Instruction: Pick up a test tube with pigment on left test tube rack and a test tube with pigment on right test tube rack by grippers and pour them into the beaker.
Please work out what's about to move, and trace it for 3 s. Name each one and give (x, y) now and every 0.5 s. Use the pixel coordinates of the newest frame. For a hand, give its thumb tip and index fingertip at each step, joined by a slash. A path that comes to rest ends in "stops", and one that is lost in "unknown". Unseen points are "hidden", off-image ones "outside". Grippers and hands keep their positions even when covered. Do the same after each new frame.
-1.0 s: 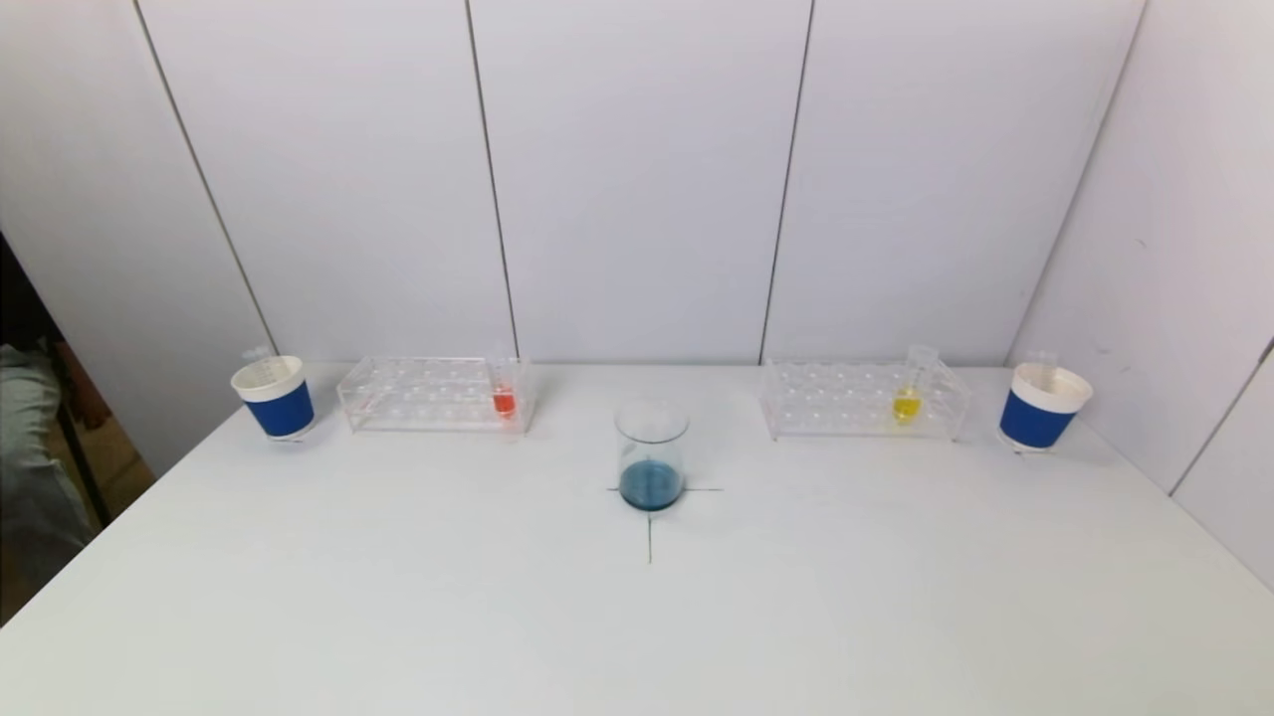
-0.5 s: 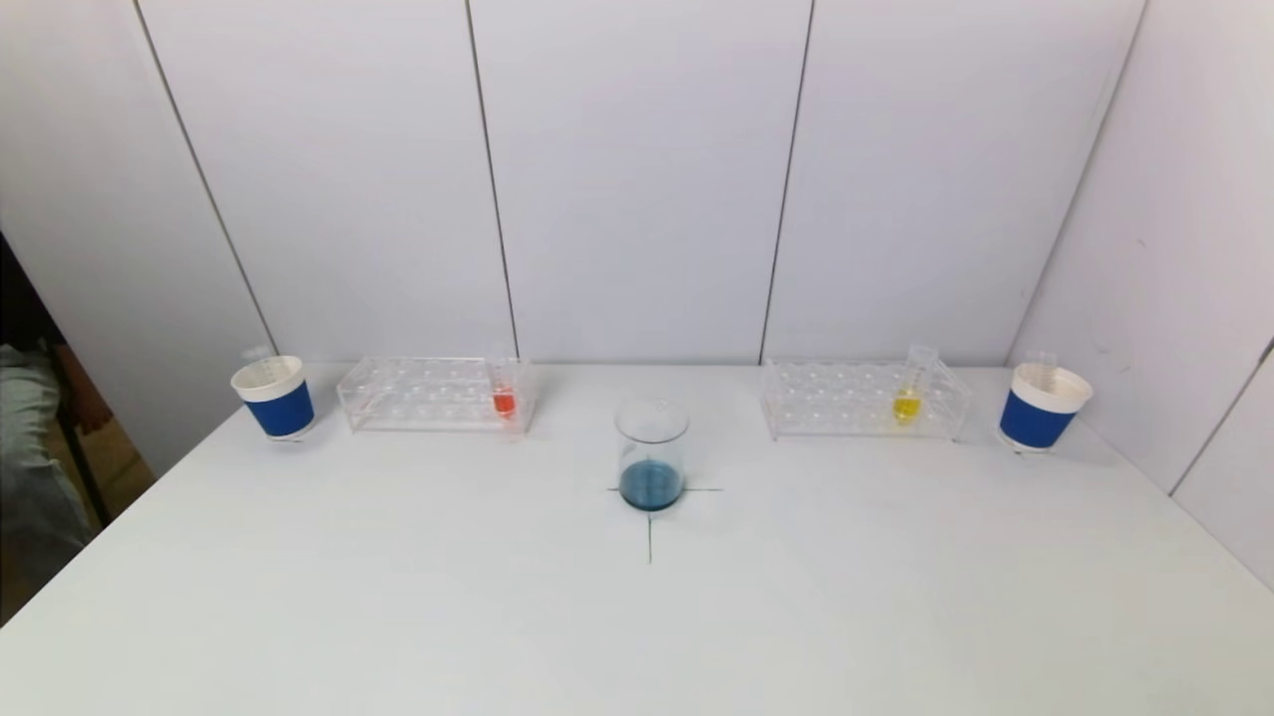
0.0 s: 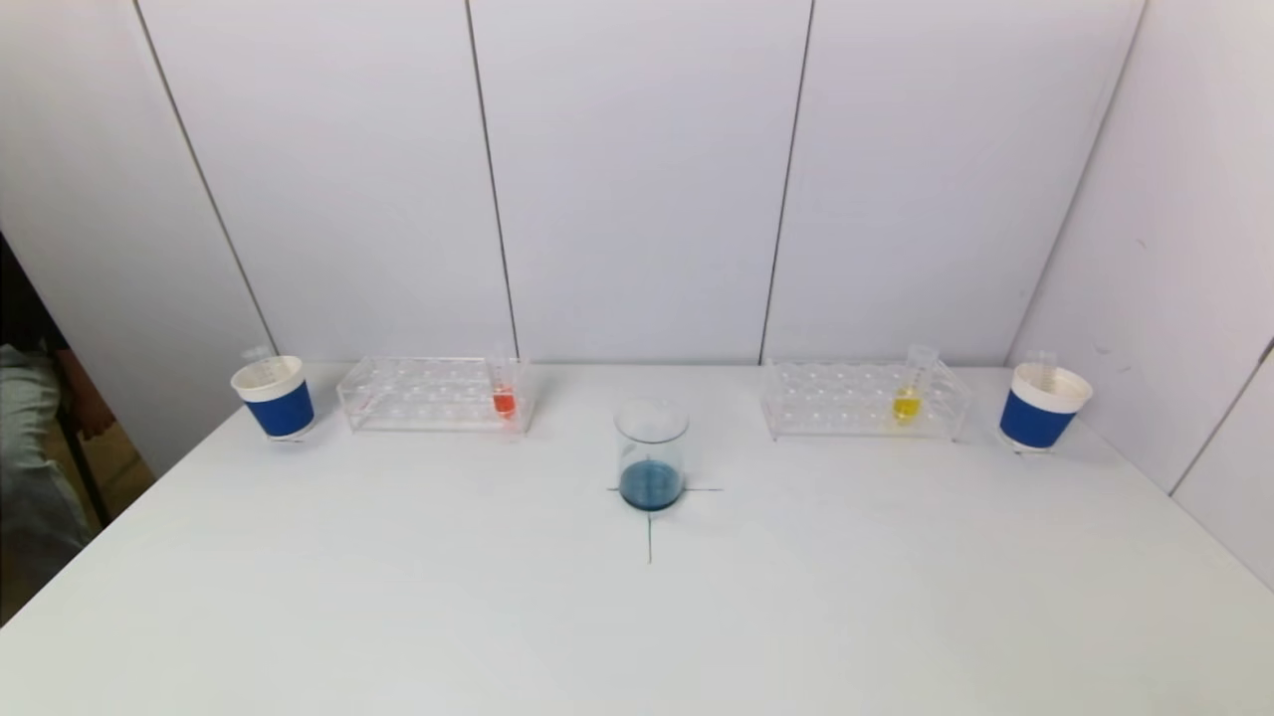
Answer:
human hand: (86, 434)/(102, 432) (73, 412)/(85, 413) (6, 318)/(0, 328) outside outside outside outside

